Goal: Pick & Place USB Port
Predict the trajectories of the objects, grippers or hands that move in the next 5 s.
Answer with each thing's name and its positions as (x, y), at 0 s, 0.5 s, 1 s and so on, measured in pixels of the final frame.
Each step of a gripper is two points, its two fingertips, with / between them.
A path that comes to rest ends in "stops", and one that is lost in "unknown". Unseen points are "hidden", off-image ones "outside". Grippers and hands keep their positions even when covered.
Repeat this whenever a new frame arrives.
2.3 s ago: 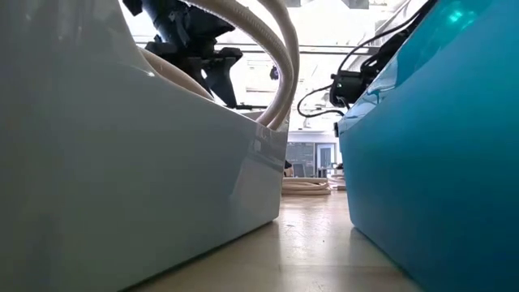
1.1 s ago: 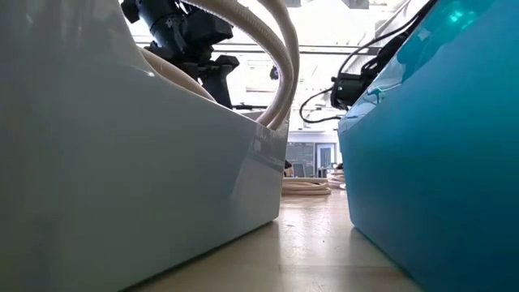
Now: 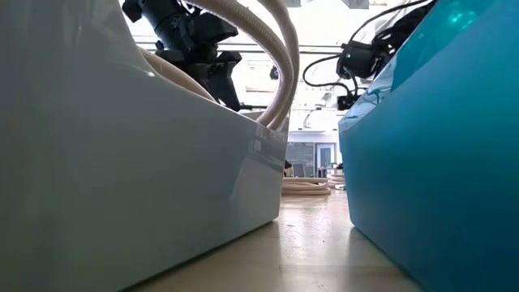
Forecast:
coiled white cable: (357, 181) (357, 181) (357, 181) (357, 181) (356, 180) (350, 164) (342, 129) (328, 87) (324, 76) stops
left gripper: (221, 113)/(239, 111) (219, 114)/(239, 112) (217, 115)/(238, 113) (219, 116)/(238, 113) (223, 115)/(239, 112) (235, 108)/(247, 102) (255, 91)/(265, 78) (277, 50)/(289, 27) (280, 39)/(300, 11) (283, 49)/(308, 20) (289, 54)/(316, 26)
right gripper: (362, 152)/(384, 152) (358, 150)/(383, 150) (358, 157)/(382, 157) (356, 171)/(378, 171) (353, 179)/(370, 179) (350, 160)/(357, 160) (343, 116)/(350, 119) (332, 66)/(338, 72) (332, 48)/(337, 56) (333, 43)/(339, 53) (335, 42)/(340, 52)

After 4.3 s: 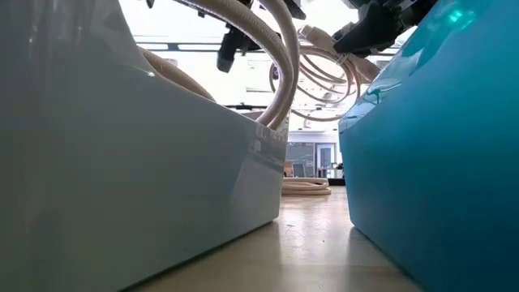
coiled white cable: (324, 74) (324, 74) (324, 74) (324, 74) (323, 75) (310, 87) (259, 91) hidden hidden hidden (134, 10)
left gripper: (281, 47)/(304, 18) (287, 52)/(313, 23) (291, 55)/(318, 27) (292, 55)/(319, 26) (313, 45)/(310, 32) (294, 62)/(296, 50) (255, 63)/(259, 55) outside outside outside (146, 2)/(173, 15)
right gripper: (332, 44)/(338, 53) (334, 43)/(340, 52) (335, 42)/(341, 52) (335, 42)/(341, 52) (336, 41)/(341, 49) (326, 55)/(350, 71) (328, 62)/(333, 67) (329, 63)/(335, 68) (330, 64)/(337, 69) (331, 64)/(337, 70) (334, 73)/(340, 79)

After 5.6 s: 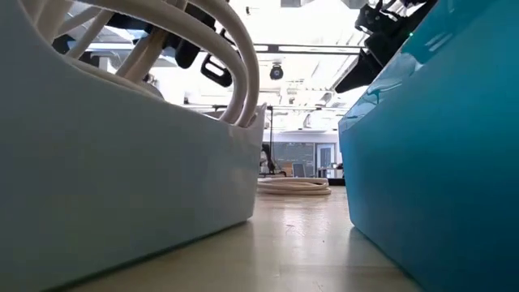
coiled white cable: (114, 34) (114, 41) (131, 50) (137, 50) (151, 51) (161, 59) (169, 67) stops
left gripper: (134, 34)/(183, 68) (147, 55)/(192, 83) (168, 85)/(214, 112) (161, 82)/(206, 114) (151, 79)/(196, 102) (134, 61)/(186, 73) (117, 53)/(175, 75) (109, 59)/(167, 101) (115, 63)/(168, 98) (130, 73)/(173, 89) (170, 99)/(193, 101)

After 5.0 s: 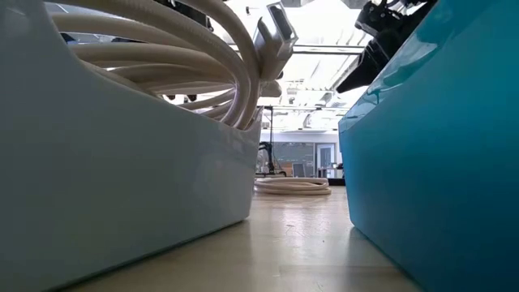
left gripper: (170, 99)/(193, 101) (166, 114)/(191, 118) (171, 135)/(198, 136) (174, 157)/(201, 157) (179, 170)/(204, 170) (185, 175)/(202, 175) (194, 174)/(202, 174) (208, 153)/(216, 153) (235, 109)/(243, 106) (268, 64)/(273, 59) (276, 52)/(281, 46)
right gripper: (335, 88)/(340, 92) (335, 88)/(340, 92) (333, 88)/(337, 92) (331, 87)/(335, 91) (330, 87)/(334, 91) (329, 92)/(334, 96) (326, 103)/(332, 107) (317, 104)/(327, 108) (311, 83)/(324, 89) (309, 48)/(331, 65) (307, 28)/(331, 37)

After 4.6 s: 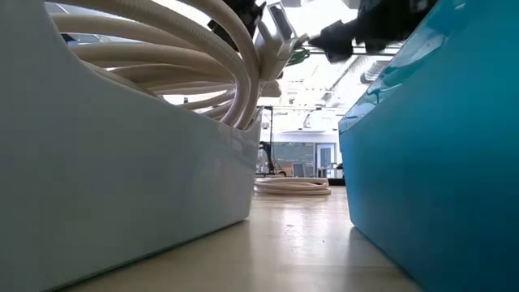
coiled green cable: (285, 55) (292, 52) (299, 54) (306, 56) (312, 61) (317, 71) (322, 81) (345, 58) hidden hidden (415, 2)
left gripper: (274, 55)/(279, 49) (277, 51)/(281, 45) (287, 45)/(293, 39) (296, 38)/(304, 32) (296, 37)/(306, 29) (282, 46)/(294, 31) (267, 54)/(282, 34) (202, 37)/(217, 21) (175, 38)/(196, 17) (165, 45)/(191, 19) (155, 54)/(180, 30)
right gripper: (308, 41)/(332, 61) (307, 25)/(331, 32) (309, 37)/(324, 45) (311, 48)/(317, 58) (313, 58)/(314, 69) (314, 67)/(316, 76) (314, 75)/(318, 84) (336, 53)/(342, 64) outside outside outside

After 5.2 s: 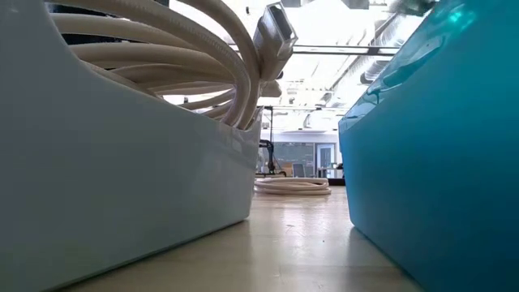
coiled green cable: (415, 2) (408, 45) hidden (410, 57) hidden hidden hidden hidden hidden hidden hidden
teal plastic bin: (435, 147) (435, 147) (434, 147) (424, 146) stops
left gripper: (150, 57)/(174, 36) (154, 57)/(180, 36) (154, 57)/(178, 36) (154, 57)/(178, 36) (154, 57)/(178, 36) (151, 57)/(175, 36) (144, 58)/(168, 39) (137, 60)/(161, 43) (131, 61)/(155, 46) (126, 62)/(150, 47) (122, 63)/(146, 49)
right gripper: outside outside outside outside outside (388, 19)/(405, 24) (351, 56)/(367, 61) (306, 101)/(318, 107) (289, 130)/(299, 132) (290, 148)/(300, 145) (294, 174)/(304, 170)

